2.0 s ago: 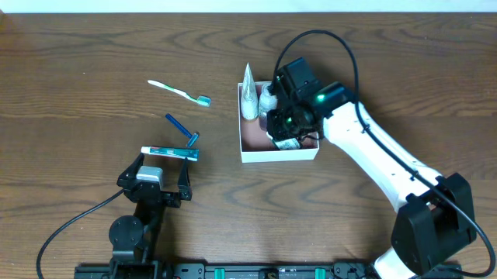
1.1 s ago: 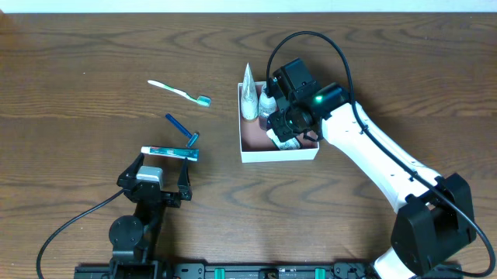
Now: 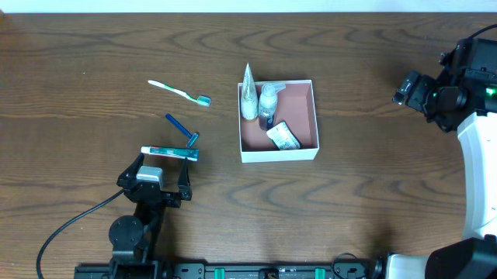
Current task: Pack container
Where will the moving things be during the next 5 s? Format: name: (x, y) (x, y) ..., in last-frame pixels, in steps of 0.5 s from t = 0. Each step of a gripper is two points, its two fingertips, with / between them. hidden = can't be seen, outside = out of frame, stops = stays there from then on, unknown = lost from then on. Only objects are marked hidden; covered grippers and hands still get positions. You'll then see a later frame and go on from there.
teal toothpaste tube: (170, 153) (170, 153) (170, 153) (170, 153) (170, 153) (170, 153) (170, 154) (169, 158) (170, 163) (185, 143) (231, 128)
robot's left gripper: (144, 155)/(185, 159) (144, 155)/(185, 159) (148, 161)/(186, 163) (143, 142)/(182, 137) (172, 149)/(204, 143) (154, 167)/(179, 143) (152, 166)/(170, 141) (158, 163)/(166, 152) (166, 163)/(172, 158) (174, 150)/(180, 146) (237, 111)/(244, 111)

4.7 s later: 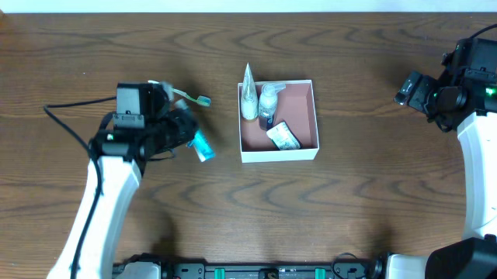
teal toothpaste tube: (192, 131) (258, 125) hidden (288, 112) stops
robot's left gripper: (189, 127)/(196, 124) (263, 115)/(271, 116) (294, 117)/(302, 120) (282, 107)/(310, 118) (235, 109)/(269, 120) (144, 115)/(182, 100) (129, 108)/(157, 88) (153, 121)/(178, 103) (162, 134)/(186, 118) (165, 143)/(186, 129) (165, 136)/(187, 124)

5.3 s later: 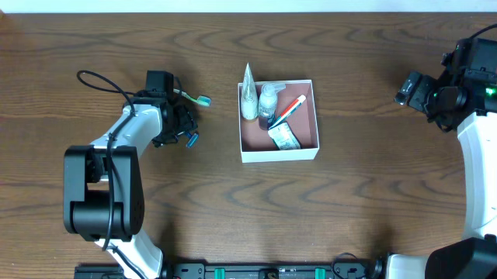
blue disposable razor: (182, 130) (184, 130) (187, 126) (191, 122) (201, 119) (203, 124) (203, 124) (203, 124) (203, 124) (203, 125) (202, 113)
robot's left gripper: (166, 136)/(189, 125) (166, 151)/(184, 143) (168, 138)/(183, 132) (177, 136)/(191, 129) (192, 128)/(207, 124) (184, 110)/(201, 108) (187, 114)/(211, 117) (197, 116)/(219, 123) (197, 121)/(213, 127) (203, 128)/(205, 129) (200, 131)/(202, 131)

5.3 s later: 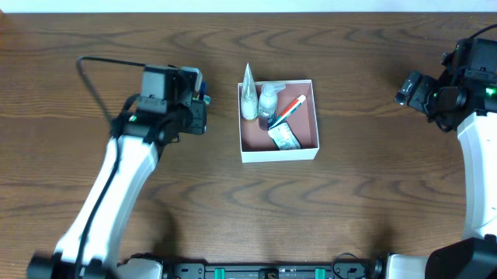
blue disposable razor: (201, 104) (248, 110) hidden hidden hidden hidden hidden (262, 135) stops
robot's left gripper: (199, 110)/(200, 110) (254, 110)/(255, 111) (276, 132)/(277, 132) (272, 124)/(275, 139) (282, 110)/(293, 144) (197, 80)/(240, 101) (139, 60)/(180, 56) (153, 69)/(188, 59) (161, 96)/(192, 83) (164, 102)/(194, 90) (166, 107)/(195, 96)

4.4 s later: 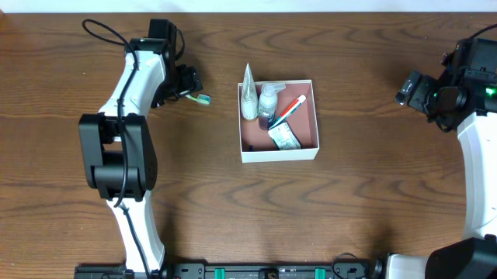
green and white toothbrush: (180, 93) (180, 93) (180, 93) (179, 103) (175, 106) (176, 106) (176, 104) (168, 60) (266, 84) (270, 102) (274, 121)
robot's left gripper: (164, 101)/(194, 89) (166, 108)/(195, 96) (166, 107)/(196, 95) (165, 121)/(197, 111) (174, 119)/(188, 115) (181, 117)/(181, 116) (179, 118)/(180, 118) (172, 81)/(173, 80) (249, 109)/(250, 109) (271, 129)/(271, 130) (264, 126)/(264, 127)

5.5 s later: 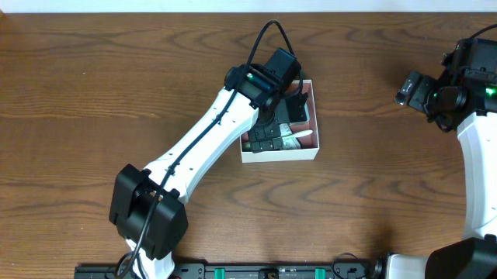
robot's left gripper: (260, 107)/(268, 145) (264, 114)/(269, 160) (222, 131)/(230, 184) (170, 150)/(203, 196) (127, 131)/(180, 152) (139, 135)/(187, 148) (141, 143)/(186, 154) (149, 152)/(190, 162) stops

